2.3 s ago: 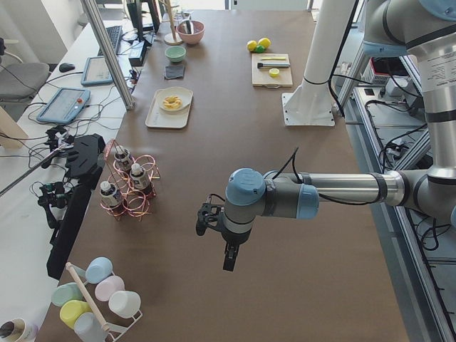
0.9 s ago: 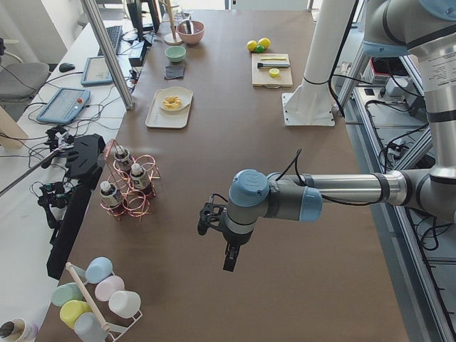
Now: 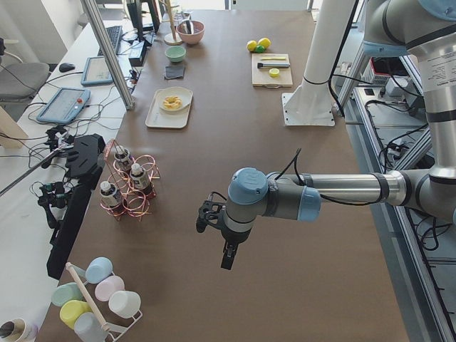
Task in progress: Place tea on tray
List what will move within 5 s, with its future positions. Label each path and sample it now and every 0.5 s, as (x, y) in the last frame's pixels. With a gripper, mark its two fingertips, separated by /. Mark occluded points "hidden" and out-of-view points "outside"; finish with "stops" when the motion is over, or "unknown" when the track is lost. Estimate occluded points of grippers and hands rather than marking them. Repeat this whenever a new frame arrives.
robot's left gripper: (226, 265)/(233, 239) (221, 259)/(229, 233) (198, 231)/(206, 208) (164, 193)/(175, 173) (148, 172)/(157, 154) (135, 175)/(142, 156) (133, 172)/(140, 155) (135, 175)/(142, 159) (135, 175)/(141, 162) (134, 175)/(139, 164) (133, 173)/(136, 165)

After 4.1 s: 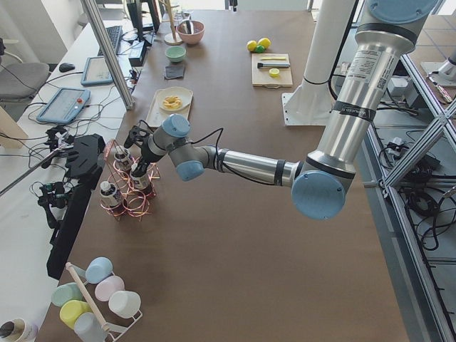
tea bottle with white cap: (141, 180) (140, 180) (138, 179) (137, 176) (134, 165) (156, 148) (177, 130) (194, 113) (213, 94) (218, 95) (221, 98)
robot's left gripper: (135, 175)/(141, 162) (134, 175)/(139, 164) (133, 172)/(136, 166) (128, 170)/(131, 163) (123, 151)/(126, 144) (150, 136)/(153, 129) (172, 114)/(175, 108) (193, 83)/(195, 79) (213, 78)/(214, 74) (219, 81)/(221, 77) (224, 85)/(225, 81)

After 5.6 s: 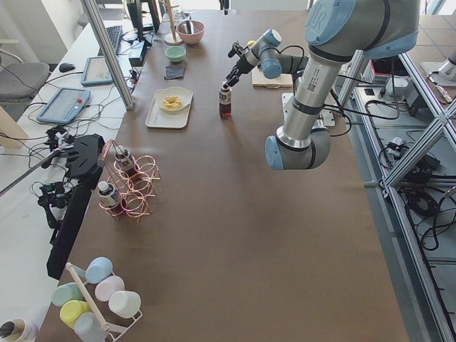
tea bottle with white cap: (225, 102) (225, 102) (225, 102) (225, 102) hidden hidden hidden hidden (177, 95) (172, 99) (168, 104)
robot's left gripper: (223, 89)/(225, 83) (216, 87)/(220, 77) (199, 106)/(205, 95) (183, 130)/(191, 118) (180, 141)/(189, 128) (181, 144)/(190, 130) (181, 145)/(190, 131) (181, 147)/(190, 134) (177, 169)/(188, 154) (174, 180)/(187, 164) (173, 181)/(186, 165)
robot's right gripper: (225, 16)/(220, 11) (215, 33)/(213, 28) (222, 59)/(221, 54) (227, 74)/(228, 67) (225, 85)/(226, 77) (224, 91)/(225, 83) (221, 89)/(222, 86) (198, 85)/(199, 81) (169, 84)/(171, 81) (159, 90)/(162, 86) (161, 92)/(163, 88)

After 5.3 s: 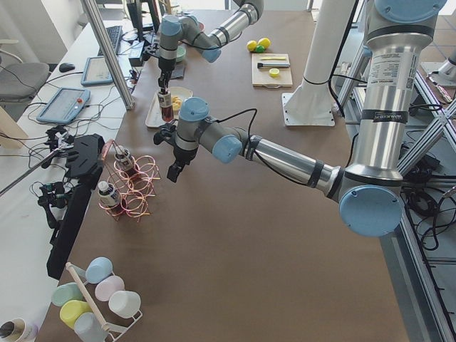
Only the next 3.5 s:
robot's left gripper: (173, 181)/(186, 165) (174, 181)/(186, 166) (174, 181)/(186, 165) (182, 189)/(193, 170) (204, 212)/(213, 190) (218, 226)/(223, 202) (225, 247)/(230, 221) (234, 258)/(237, 230)
robot's right gripper: (162, 93)/(164, 89) (162, 94)/(165, 90) (162, 87)/(167, 79) (174, 66)/(177, 58) (194, 40)/(193, 34) (210, 18)/(205, 12) (222, 8)/(217, 2) (226, 5)/outside

